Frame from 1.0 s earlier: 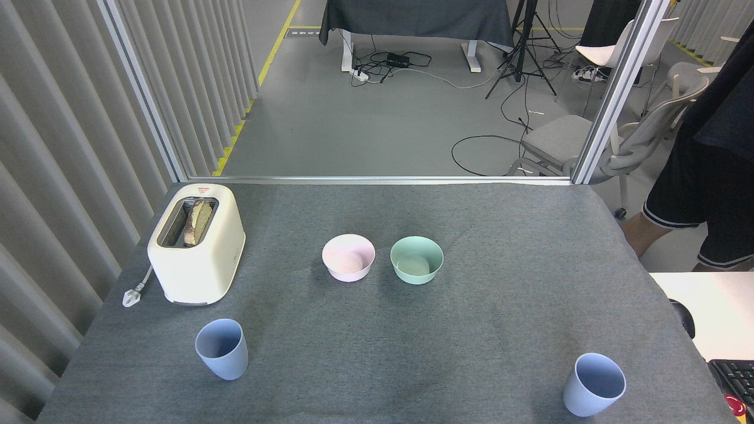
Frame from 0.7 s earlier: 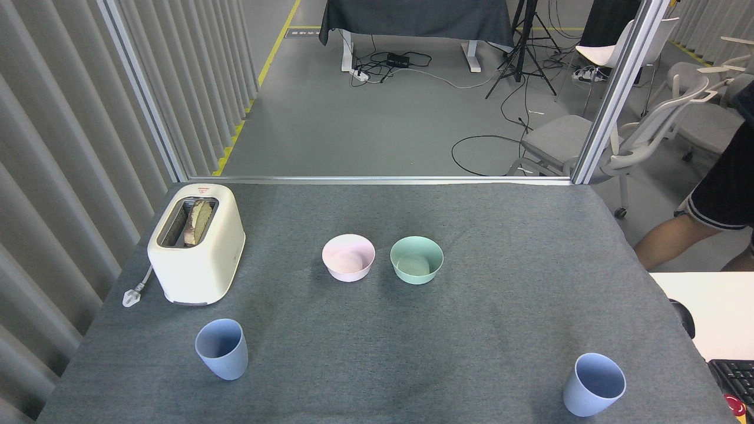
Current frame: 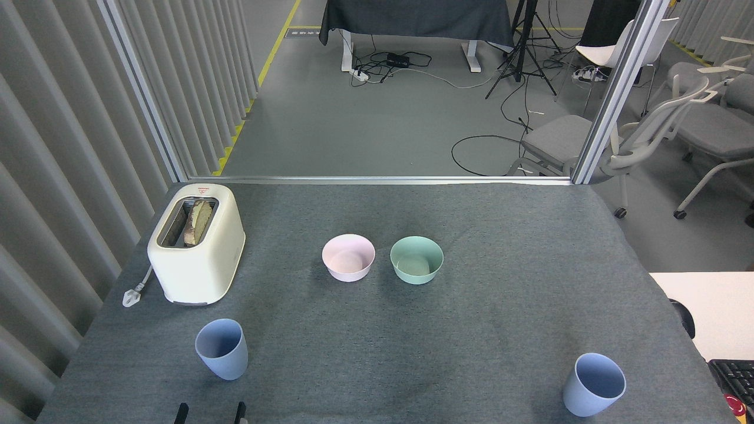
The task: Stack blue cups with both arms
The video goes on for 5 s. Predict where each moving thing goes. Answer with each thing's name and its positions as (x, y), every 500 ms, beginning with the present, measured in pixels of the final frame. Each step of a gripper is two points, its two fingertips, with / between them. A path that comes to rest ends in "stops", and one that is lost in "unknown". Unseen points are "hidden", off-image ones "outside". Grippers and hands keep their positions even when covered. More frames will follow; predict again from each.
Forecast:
blue cup: (222, 349) (222, 349) (222, 349) (224, 346) (266, 336) (369, 355) (390, 364) stops
robot's left gripper: (194, 406)/(246, 406) (200, 379)/(250, 379) (201, 367)/(250, 366) (215, 345)/(248, 344) (255, 328)/(282, 332) (382, 347)/(408, 363) (386, 355)/(416, 376) (376, 353)/(416, 380) (374, 365)/(416, 393) (319, 402)/(365, 423) (228, 423)/outside

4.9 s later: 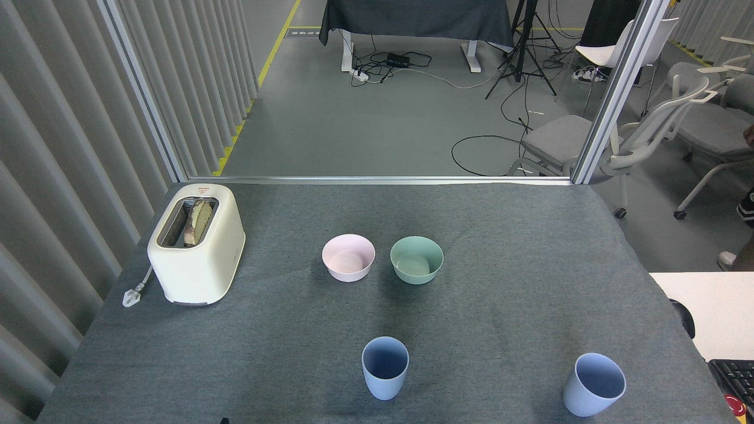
blue cup: (594, 384) (594, 384) (594, 384) (594, 384) (594, 384) (594, 384) (594, 382) (479, 307) (389, 313) (377, 329) (383, 337)
robot's left gripper: (237, 423)/outside outside stops
robot's right gripper: outside outside outside (606, 420)/(553, 412) (622, 408)/(568, 398) (613, 392)/(561, 383) (600, 377)/(566, 372) (504, 298)/(473, 302) (384, 300)/(349, 314) (387, 320)/(352, 334) (398, 326)/(362, 340)

